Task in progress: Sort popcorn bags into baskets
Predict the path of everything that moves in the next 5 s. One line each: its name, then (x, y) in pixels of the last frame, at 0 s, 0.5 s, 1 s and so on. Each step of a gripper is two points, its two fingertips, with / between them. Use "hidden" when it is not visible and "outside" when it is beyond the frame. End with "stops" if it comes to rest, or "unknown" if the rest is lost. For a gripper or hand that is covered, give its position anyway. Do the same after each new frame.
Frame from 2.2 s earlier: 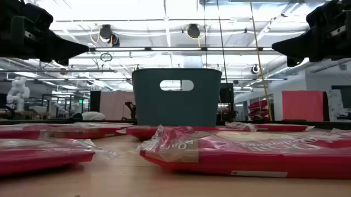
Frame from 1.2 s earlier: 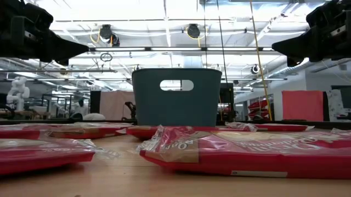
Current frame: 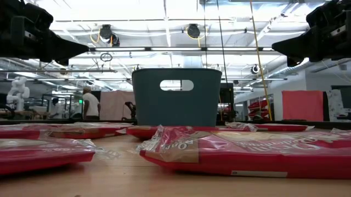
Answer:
robot's left gripper: (88, 49)/(88, 49) (88, 49)/(88, 49) (88, 49)/(88, 49) (88, 49)/(88, 49) (88, 41)/(88, 41) (88, 28)/(88, 28) outside outside outside outside outside
robot's right gripper: (274, 57)/(274, 57) (274, 57)/(274, 57) (274, 57)/(274, 57) (274, 57)/(274, 57) (274, 57)/(274, 57) (274, 57)/(274, 57) (274, 56)/(274, 56) (274, 55)/(274, 55) (273, 52)/(273, 52) (273, 39)/(273, 39) outside

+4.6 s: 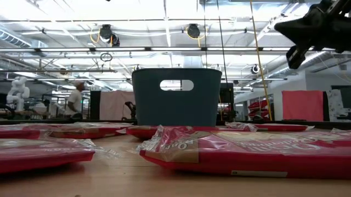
red popcorn bag: (86, 131) (86, 131) (86, 131) (86, 131) (86, 131) (86, 131) (88, 131) (93, 129) (92, 116) (88, 120) (88, 128)
teal plastic basket: (177, 97) (177, 97) (177, 97) (177, 97) (177, 97) (177, 97) (178, 97) (191, 98) (199, 98) stops
robot's left gripper: outside outside (104, 20)/(104, 19) (52, 65)/(56, 60) (35, 105)/(46, 90) (45, 117)/(48, 104) (47, 146)/(47, 138) (55, 142)/(55, 142) (64, 90)/(64, 90) (69, 78)/(69, 78) (74, 103)/(76, 102)
robot's right gripper: (275, 28)/(275, 28) outside outside outside outside outside outside outside outside outside outside

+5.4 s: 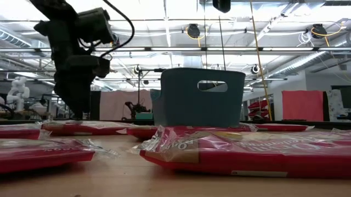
red popcorn bag: (88, 128) (88, 128) (90, 127) (92, 126) (104, 83) (116, 39) (126, 4) (129, 4) (140, 2) (153, 11) (155, 19)
teal plastic basket: (199, 98) (199, 98) (199, 98) (199, 98) (196, 98) (194, 98) (191, 97) (186, 97) stops
robot's left gripper: (81, 117)/(87, 113) (78, 122)/(87, 115) (83, 132)/(94, 121) (86, 127)/(86, 125) (87, 87)/(88, 86) (110, 31)/(110, 30) (123, 9)/(123, 8) (124, 9)/(124, 7) (140, 3)/(140, 1) (149, 13)/(149, 11) (146, 25)/(146, 23)
robot's right gripper: outside outside outside outside (209, 27)/(213, 32) (244, 68)/(244, 68) (238, 78)/(238, 78) (238, 48)/(238, 48) outside outside outside/(177, 2)

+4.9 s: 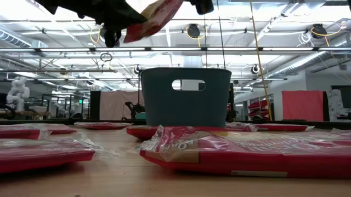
red popcorn bag: (155, 18) (156, 22) (155, 29) (155, 35) (157, 34) (158, 38) (162, 43) (161, 37) (159, 29) (173, 32) (171, 39)
robot's left gripper: (147, 23)/(147, 21) (146, 29)/(146, 27) (145, 35)/(145, 33) (142, 39)/(143, 37) (145, 34)/(145, 32) (147, 39)/(149, 30) (134, 38)/(142, 21) (121, 33)/(129, 22) (142, 20)/(146, 9) (140, 43)/(143, 38) (133, 40)/(136, 34)
robot's right gripper: outside outside/(178, 13) (172, 21)/(180, 36) (167, 9)/(172, 25) (171, 24)/(174, 32) (170, 27)/(171, 28) (173, 32)/(174, 33) (172, 30)/(172, 31) (170, 23)/(171, 23) (182, 20)/(182, 20) (178, 29)/(179, 30)

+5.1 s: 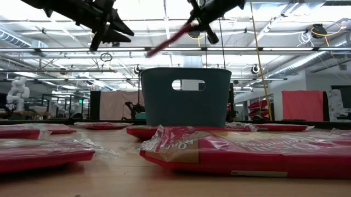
red popcorn bag: (170, 41) (182, 52) (194, 63) (203, 72) (207, 77) (209, 82) (211, 87) (214, 91) (216, 93) (217, 94) (219, 94)
teal plastic basket: (186, 97) (186, 97) (186, 97) (186, 97) (187, 98) (188, 98) (190, 99) (192, 99) (194, 99) (197, 99) (203, 99)
robot's left gripper: (132, 40)/(135, 34) (133, 38)/(135, 31) (133, 38)/(135, 31) (133, 38)/(135, 32) (142, 46)/(145, 40) (148, 56)/(151, 50) (157, 59)/(159, 54) (153, 66)/(156, 61) (154, 75)/(157, 70) (150, 90)/(153, 84) (161, 84)/(163, 77)
robot's right gripper: (179, 34)/(179, 35) (191, 34)/(192, 35) (206, 53)/(207, 53) (206, 65)/(207, 65) (206, 72)/(207, 72) (209, 75)/(210, 75) (212, 78)/(213, 78) (212, 81)/(213, 81) (216, 82)/(217, 82) (219, 83)/(220, 83) (221, 83)/(222, 84)

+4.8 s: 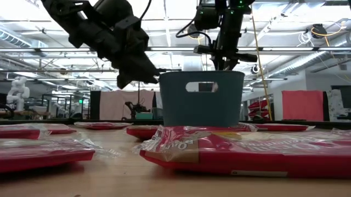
red popcorn bag: (218, 94) (220, 95) (221, 95) (223, 95) (223, 96) (223, 98) stops
teal plastic basket: (201, 99) (205, 99) (207, 99) (213, 99) stops
robot's left gripper: (158, 82)/(159, 75) (163, 77)/(163, 68) (164, 90)/(166, 84) (173, 97)/(175, 90) (173, 95)/(175, 88) (171, 96)/(174, 87) (161, 102)/(165, 93) (142, 87)/(145, 79) (132, 87)/(138, 80) (131, 88)/(136, 80) (134, 84)/(139, 76)
robot's right gripper: (220, 83)/(221, 84) (222, 84)/(224, 84) (224, 84)/(225, 84) (224, 84)/(225, 84) (224, 84)/(226, 84) (221, 81)/(229, 82) (224, 65)/(233, 67) (232, 43)/(240, 47) (250, 25)/(258, 31) (260, 69)/(266, 72) (250, 92)/(251, 92)

